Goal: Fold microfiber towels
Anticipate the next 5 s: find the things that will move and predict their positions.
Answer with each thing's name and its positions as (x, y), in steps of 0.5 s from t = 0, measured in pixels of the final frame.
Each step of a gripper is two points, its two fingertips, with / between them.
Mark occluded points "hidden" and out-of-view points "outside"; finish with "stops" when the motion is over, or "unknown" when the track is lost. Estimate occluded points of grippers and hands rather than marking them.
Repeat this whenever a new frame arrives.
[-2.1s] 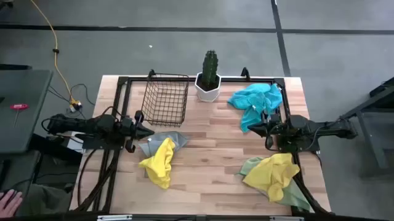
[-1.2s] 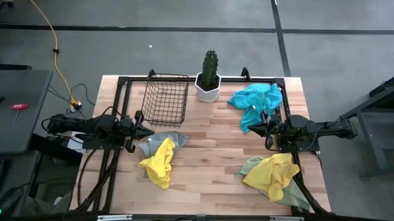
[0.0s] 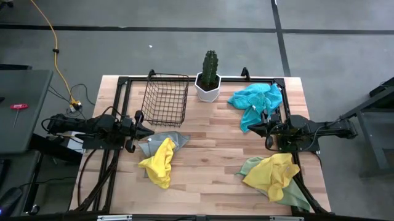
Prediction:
robot's left gripper: (154, 134)/(154, 134) (154, 133)/(154, 133) (154, 134)/(154, 134) (154, 134)/(154, 134) (154, 133)/(154, 133) (154, 132)/(154, 132) (154, 115)/(154, 117) (173, 114)/(173, 119) (177, 115)/(178, 120) stops
robot's right gripper: (247, 127)/(247, 127) (247, 127)/(247, 127) (247, 127)/(247, 127) (247, 127)/(247, 127) (247, 126)/(247, 126) (255, 112)/(255, 112) (249, 100)/(251, 98) (248, 100)/(254, 97) (247, 101)/(253, 98) (247, 101)/(253, 98) (248, 100)/(249, 99)

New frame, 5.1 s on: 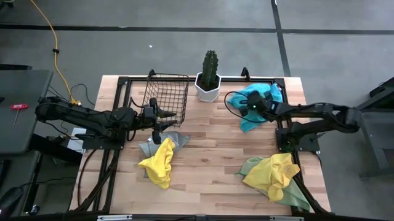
teal microfiber towel: (254, 112) (252, 113) (246, 121) (242, 126) (241, 126) (241, 126) (240, 126) (239, 126) (235, 126) (228, 122) (224, 111)
robot's left gripper: (177, 115)/(178, 120) (183, 118)/(184, 123) (209, 129)/(209, 135) (219, 132)/(219, 138) (219, 133)/(219, 138) (216, 136)/(216, 136) (213, 136)/(213, 136) (213, 137)/(213, 137) (210, 133)/(210, 133) (203, 110)/(203, 110) (204, 85)/(204, 85)
robot's right gripper: (247, 98)/(247, 98) (233, 110)/(233, 110) (223, 127)/(223, 127) (219, 136)/(219, 136) (218, 138)/(218, 138) (220, 139)/(219, 134) (240, 154)/(242, 146) (246, 153)/(249, 147) (252, 147)/(252, 147) (254, 124)/(254, 124) (256, 100)/(256, 100)

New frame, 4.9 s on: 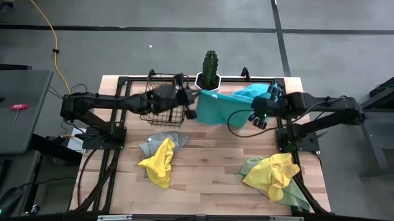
teal microfiber towel: (225, 110) (221, 117) (217, 125) (216, 127) (216, 129) (216, 130) (216, 130) (217, 130) (217, 130) stops
black wire basket: (166, 100) (166, 100) (166, 100) (164, 97) (163, 94) (162, 91) (162, 90) (165, 92) (168, 97) stops
robot's left gripper: (203, 89)/(203, 89) (202, 99)/(202, 99) (199, 127)/(199, 127) (198, 135)/(198, 135) (196, 128)/(196, 128) (193, 129)/(193, 129) (193, 128)/(193, 128) (192, 125)/(193, 128) (199, 126)/(200, 130) (193, 97)/(194, 101) (196, 90)/(196, 90)
robot's right gripper: (256, 104)/(256, 104) (253, 105)/(253, 105) (250, 137)/(250, 137) (247, 135)/(247, 135) (244, 125)/(244, 125) (243, 123)/(243, 123) (243, 123)/(243, 123) (243, 123)/(243, 123) (241, 123)/(242, 122) (238, 120)/(241, 113) (237, 116)/(241, 110)

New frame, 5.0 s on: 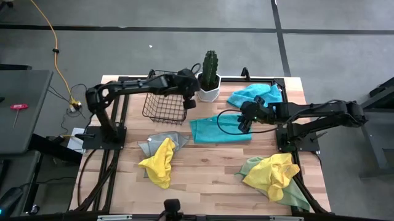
black wire basket: (168, 98) (165, 98) (159, 100) stops
robot's left gripper: (196, 90)/(196, 90) (189, 89)/(189, 89) (188, 89)/(188, 89) (205, 112)/(205, 113) (204, 117)/(203, 122) (204, 118)/(203, 123) (203, 121)/(203, 122) (199, 122)/(199, 122) (194, 127)/(194, 127) stops

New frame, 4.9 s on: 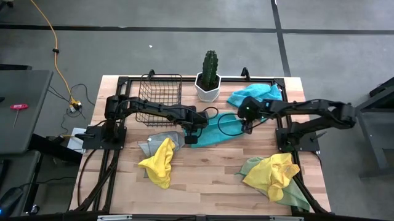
robot's left gripper: (194, 128)/(194, 128) (194, 128)/(194, 128) (194, 128)/(194, 128) (190, 134)/(190, 134) (189, 126)/(189, 126) (188, 126)/(188, 126) (188, 124)/(188, 126) (193, 123)/(193, 128) (206, 128)/(207, 133) (215, 119)/(215, 124) (210, 112)/(211, 117)
robot's right gripper: (239, 122)/(241, 116) (239, 123)/(240, 117) (236, 121)/(236, 121) (230, 114)/(230, 114) (231, 108)/(231, 108) (231, 108)/(231, 108) (231, 108)/(231, 107) (229, 111)/(231, 104) (231, 125)/(233, 118) (241, 129)/(242, 127) (244, 139)/(244, 139)

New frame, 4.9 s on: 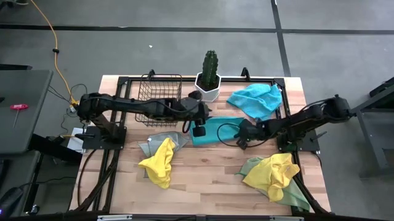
robot's left gripper: (211, 111)/(211, 116) (206, 116)/(207, 121) (205, 117)/(206, 122) (212, 129)/(212, 134) (204, 135)/(204, 140) (200, 142)/(200, 147) (199, 142)/(198, 146) (196, 147)/(196, 152) (196, 148)/(195, 152) stops
robot's right gripper: (244, 136)/(244, 136) (245, 144)/(245, 143) (244, 143)/(247, 139) (241, 130)/(244, 124) (235, 128)/(237, 122) stops

